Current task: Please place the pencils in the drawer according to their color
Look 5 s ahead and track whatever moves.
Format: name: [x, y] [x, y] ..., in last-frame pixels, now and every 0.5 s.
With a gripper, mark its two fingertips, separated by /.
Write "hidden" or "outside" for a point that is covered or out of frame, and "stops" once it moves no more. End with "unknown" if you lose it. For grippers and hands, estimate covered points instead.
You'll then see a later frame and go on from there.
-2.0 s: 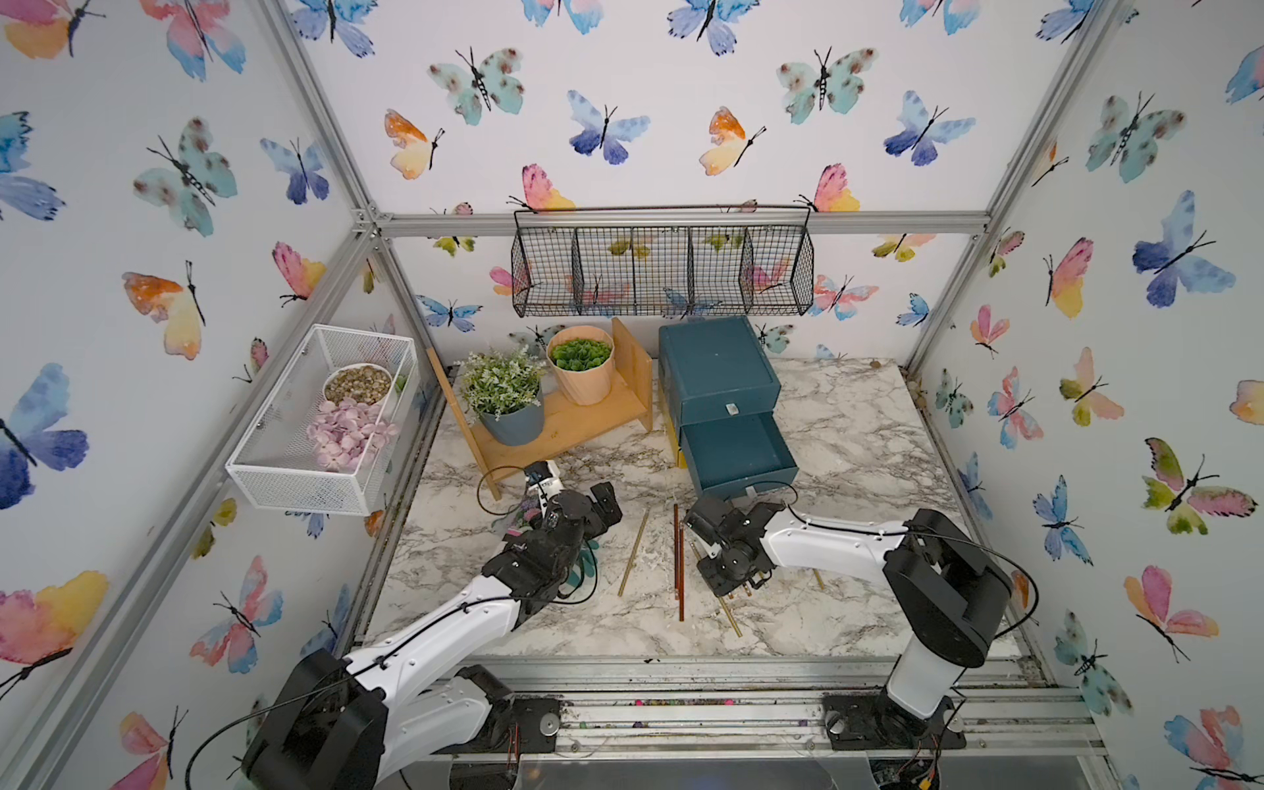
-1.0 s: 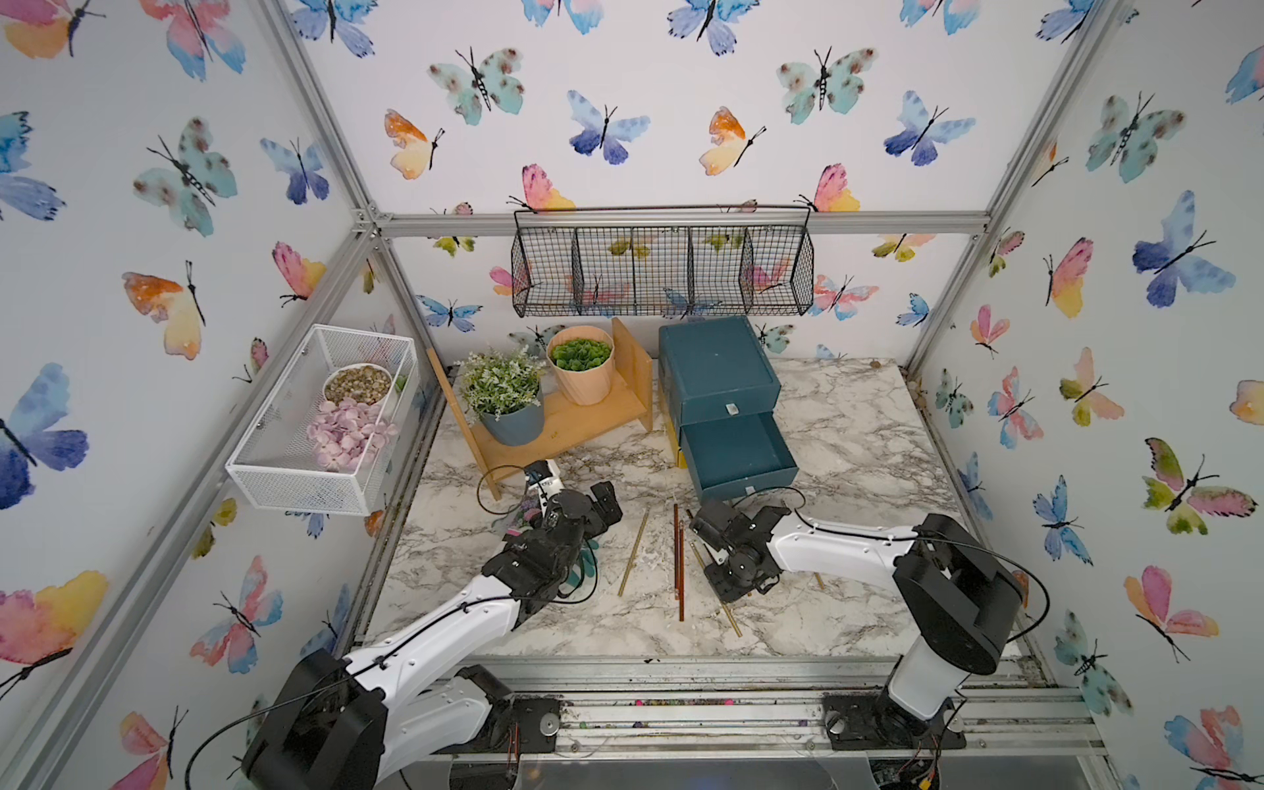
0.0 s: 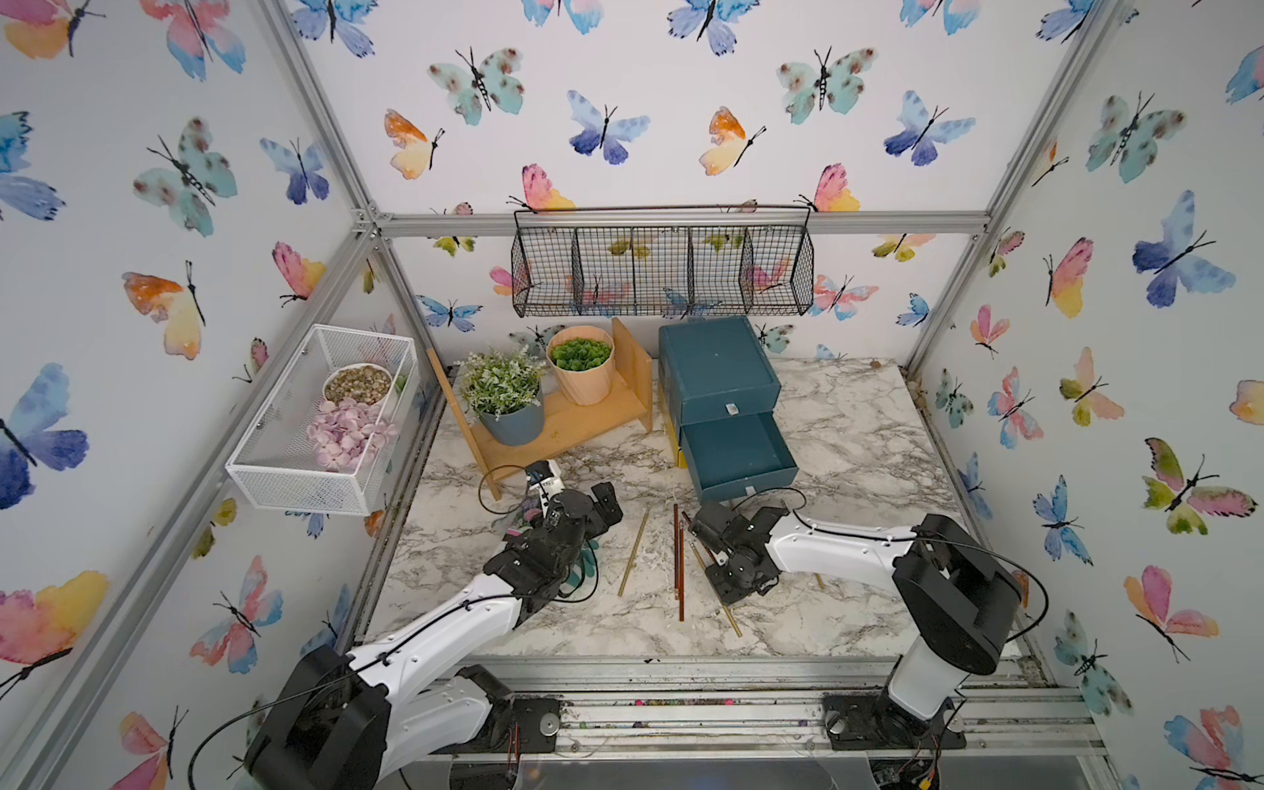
red pencil: [713, 553] [708, 546] [691, 532] [685, 501] [703, 461] [722, 441] [729, 444] [730, 449] [729, 455] stops
left gripper: [598, 486]/[616, 517] [598, 486]/[616, 517] [597, 483]/[615, 514] [581, 469]/[600, 503] [574, 466]/[593, 502] [577, 468]/[596, 504] stops
right gripper: [717, 565]/[723, 561] [720, 566]/[726, 563] [713, 559]/[719, 553] [711, 533]/[718, 527] [726, 493]/[734, 487] [749, 468]/[755, 461] [754, 465]/[760, 457] [759, 471]/[768, 462] [765, 481]/[777, 470] [769, 505]/[782, 493] [759, 576]/[773, 564]

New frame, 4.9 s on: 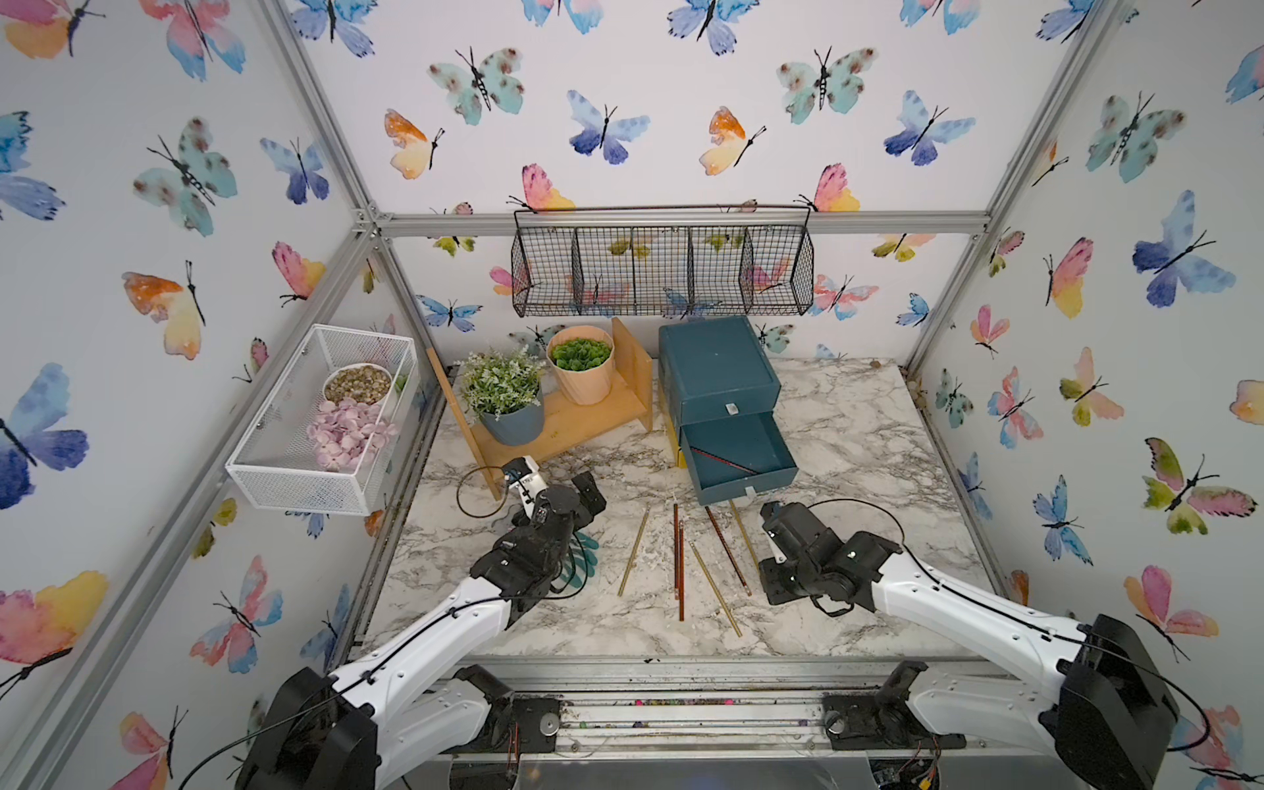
red pencil: [727, 549] [727, 549] [727, 549] [727, 549] [727, 549] [727, 549] [723, 551] [708, 554] [702, 521] [697, 488] [708, 459]
right gripper: [762, 575]/[776, 563] [745, 579]/[760, 567] [737, 577]/[752, 567] [732, 574]/[748, 565] [731, 572]/[744, 565] [733, 571]/[741, 565] [730, 573]/[738, 569] [718, 577]/[726, 573] [716, 547]/[724, 542] [714, 517]/[722, 512] [727, 489]/[735, 483]

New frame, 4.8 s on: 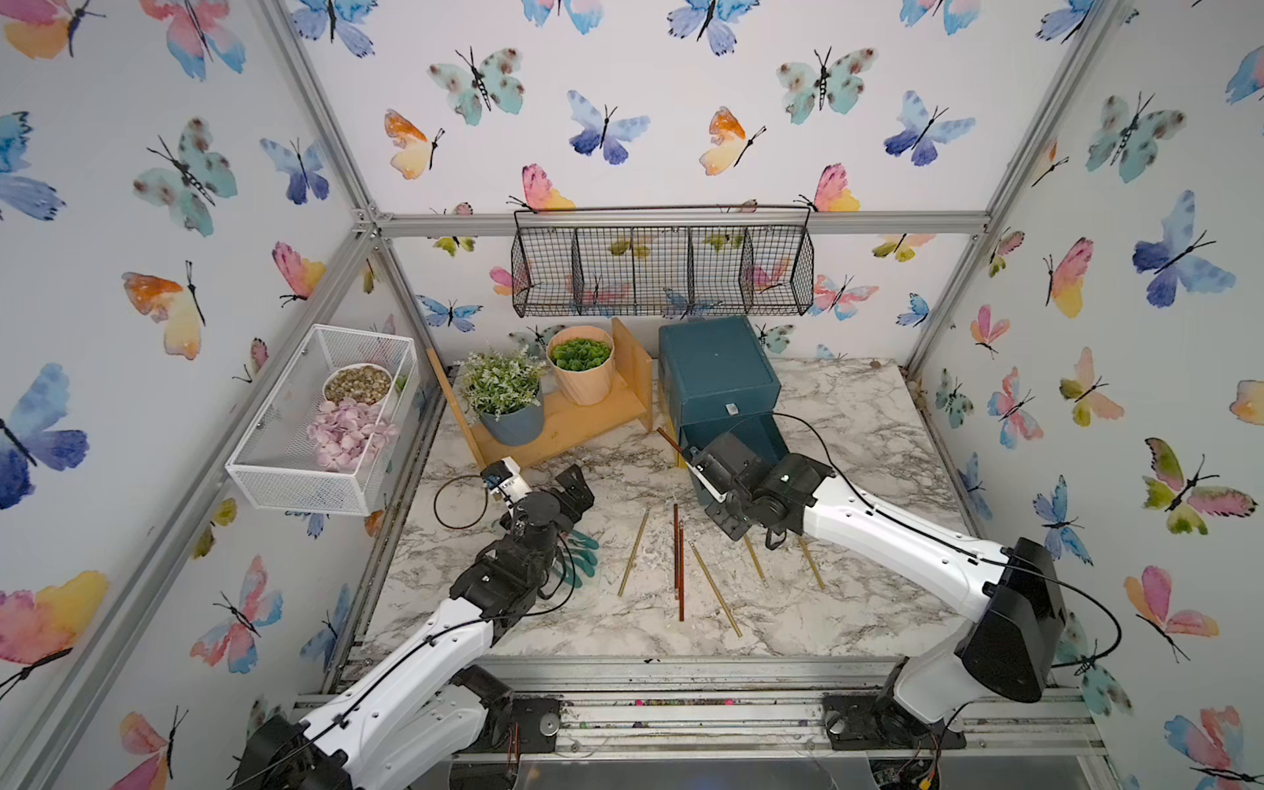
red pencil: [693, 468] [731, 444] [729, 443] [728, 443] [733, 447] stops
left gripper: [571, 466]/[591, 502] [571, 466]/[591, 502] [571, 466]/[591, 502] [571, 466]/[591, 502] [571, 466]/[591, 502] [573, 468]/[593, 502] [576, 470]/[595, 503] [604, 491]/[614, 523] [644, 535]/[645, 569] [673, 567]/[677, 598] [668, 567]/[686, 579]
right gripper: [713, 500]/[721, 494] [749, 474]/[756, 468] [751, 472]/[758, 466] [753, 470]/[759, 464] [754, 468]/[760, 462] [752, 466]/[759, 459] [750, 467]/[762, 454] [754, 461]/[769, 445] [775, 467]/[780, 436] [802, 470]/[794, 427] [800, 470]/[793, 428]

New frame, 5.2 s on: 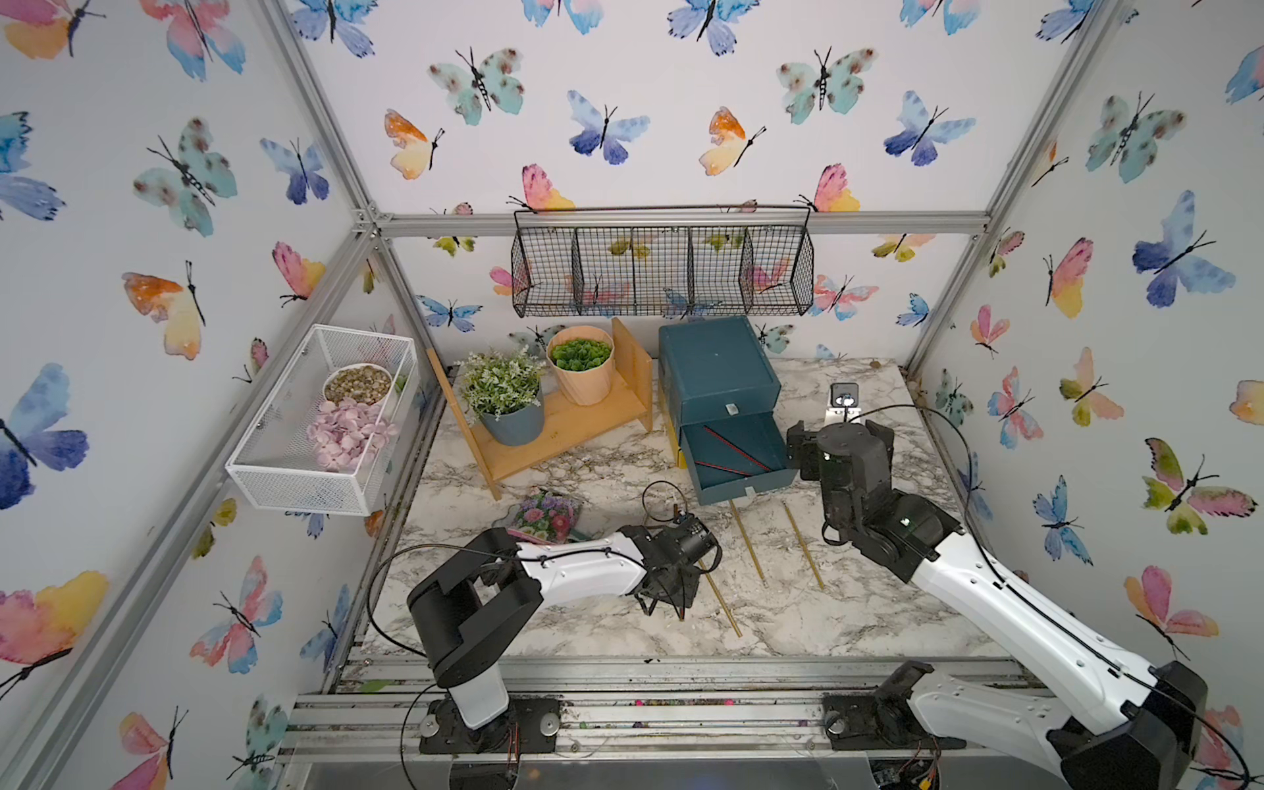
red pencil: [675, 549] [675, 549] [679, 549] hidden hidden [658, 537] [658, 536] [656, 534] [648, 524] [636, 496] [668, 480]
left gripper: [666, 567]/[689, 571] [670, 565]/[689, 567] [675, 563]/[683, 563] [671, 564]/[679, 564] [664, 564]/[672, 564] [654, 560]/[662, 560] [652, 559]/[660, 559] [649, 556]/[657, 556] [640, 550]/[648, 550] [628, 530]/[636, 530] [655, 512]/[663, 514]

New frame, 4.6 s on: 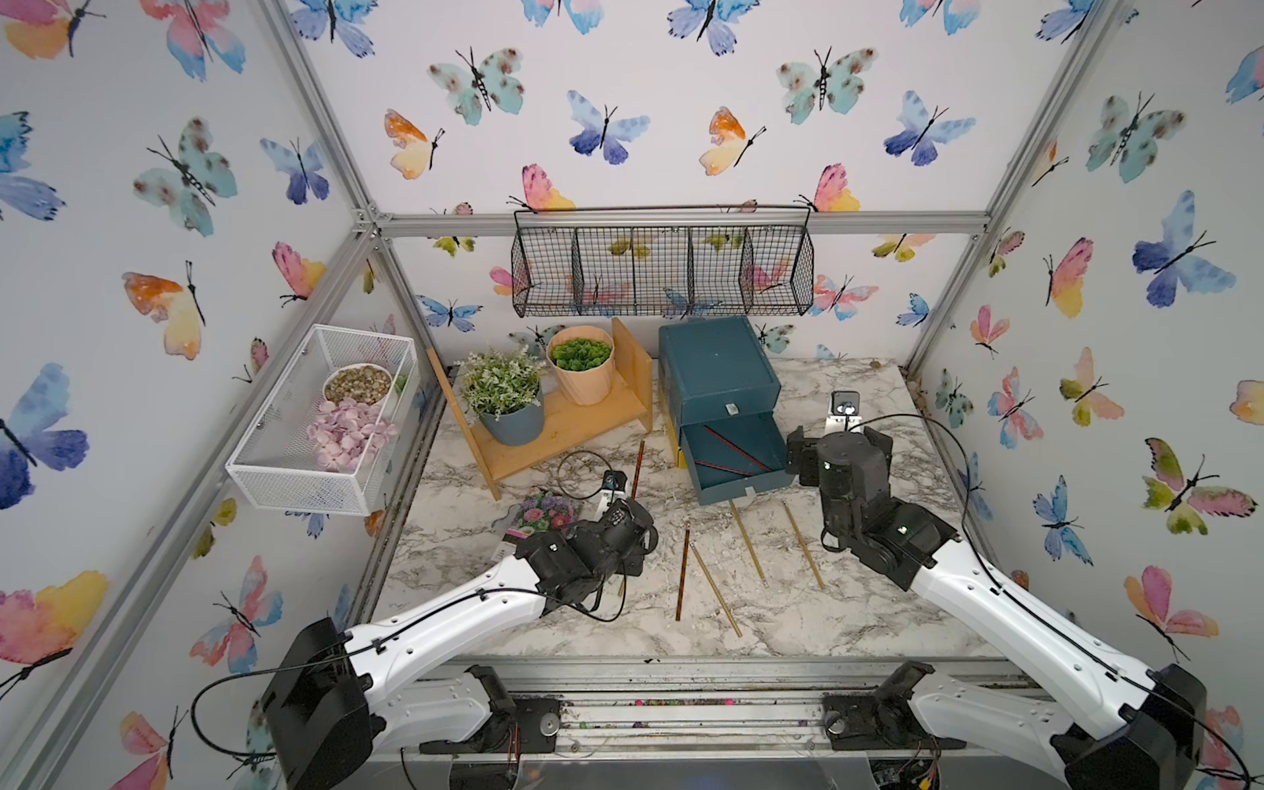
red pencil: [634, 490] [677, 478] [706, 473] [716, 471] [722, 462] [728, 455] [732, 453] [737, 457] [742, 462] stops
left gripper: [626, 525]/[634, 525] [662, 509]/[670, 511] [688, 500]/[696, 503] [700, 493]/[707, 497] [705, 481]/[713, 485] [709, 471]/[719, 477] [711, 464]/[726, 476] [690, 464]/[701, 484] [663, 466]/[670, 494] [636, 468]/[638, 504] [598, 489]/[610, 522]
right gripper: [800, 476]/[792, 433] [801, 477]/[797, 434] [803, 479]/[803, 436] [805, 480]/[808, 438] [806, 480]/[812, 436] [805, 480]/[811, 436] [804, 480]/[810, 436] [792, 485]/[796, 444] [777, 491]/[778, 453] [762, 498]/[760, 462] [706, 559]/[699, 523]

